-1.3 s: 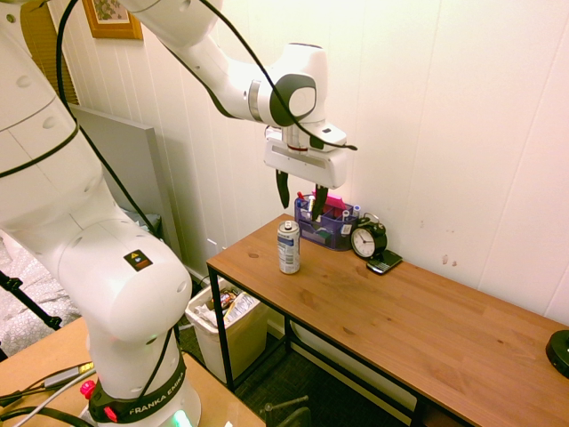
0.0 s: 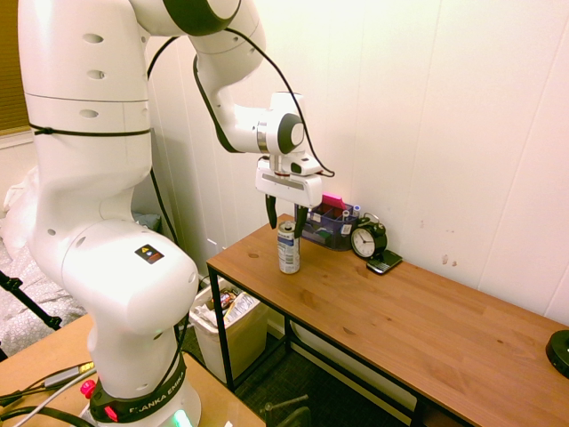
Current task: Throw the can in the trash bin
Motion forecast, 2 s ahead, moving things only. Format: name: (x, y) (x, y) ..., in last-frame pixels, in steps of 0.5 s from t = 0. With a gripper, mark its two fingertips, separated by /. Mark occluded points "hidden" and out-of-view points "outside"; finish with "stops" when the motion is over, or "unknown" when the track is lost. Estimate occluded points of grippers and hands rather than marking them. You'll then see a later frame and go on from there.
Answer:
silver and blue can: (289, 247) (272, 233) (254, 218) (233, 209) (208, 211)
gripper: (298, 237)/(277, 228) (296, 241)/(276, 233) (289, 236)/(275, 231) (215, 185)/(202, 183) (212, 208)/(201, 206)

